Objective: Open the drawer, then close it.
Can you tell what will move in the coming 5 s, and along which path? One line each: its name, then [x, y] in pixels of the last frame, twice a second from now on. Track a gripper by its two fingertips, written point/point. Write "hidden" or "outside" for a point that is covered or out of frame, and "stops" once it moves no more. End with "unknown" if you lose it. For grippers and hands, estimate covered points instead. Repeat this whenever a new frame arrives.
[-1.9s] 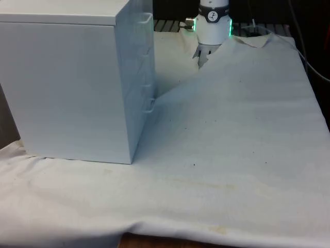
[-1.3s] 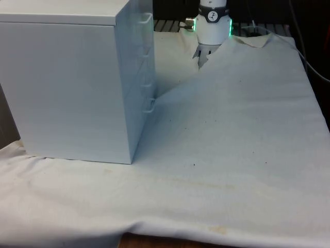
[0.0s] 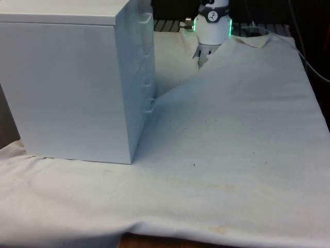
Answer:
white drawer with handle: [93, 25] [93, 25] [93, 25] [93, 25] [93, 25] [94, 25] [102, 26] [114, 25] [126, 25] [140, 25] [155, 27]
black robot gripper: [152, 4]/[188, 23] [145, 7]/[181, 28] [140, 10]/[176, 32] [139, 12]/[174, 37] [140, 14]/[174, 40] [146, 20]/[159, 34] [157, 21]/[159, 30] [169, 20]/[169, 29] [182, 18]/[180, 28] [195, 18]/[193, 28] [210, 22]/[209, 31]

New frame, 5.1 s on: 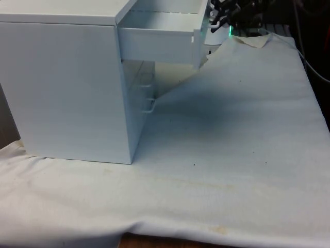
white drawer with handle: [158, 27] [167, 28] [168, 30] [166, 35] [166, 41] stops
black robot gripper: [213, 23]/[212, 32] [223, 25]/[222, 33] [219, 24]/[228, 36] [220, 15]/[241, 43] [230, 15]/[256, 49] [236, 20]/[260, 53] [233, 19]/[256, 54] [241, 28]/[246, 49] [238, 38]/[237, 43] [219, 41]/[218, 47] [214, 42]/[213, 48]

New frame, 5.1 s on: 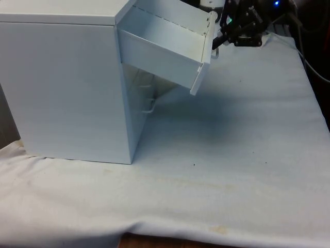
white drawer with handle: [164, 41] [157, 35] [147, 30] [131, 28] [115, 26] [104, 25] [100, 25] [95, 25] stops
black robot gripper: [214, 42]/[212, 48] [209, 30]/[208, 35] [199, 21]/[200, 25] [182, 18]/[182, 22] [165, 15]/[165, 19] [153, 12]/[154, 16] [151, 7]/[151, 11] [148, 3]/[149, 6] outside [176, 1]/[177, 5] [185, 7]/[185, 11]

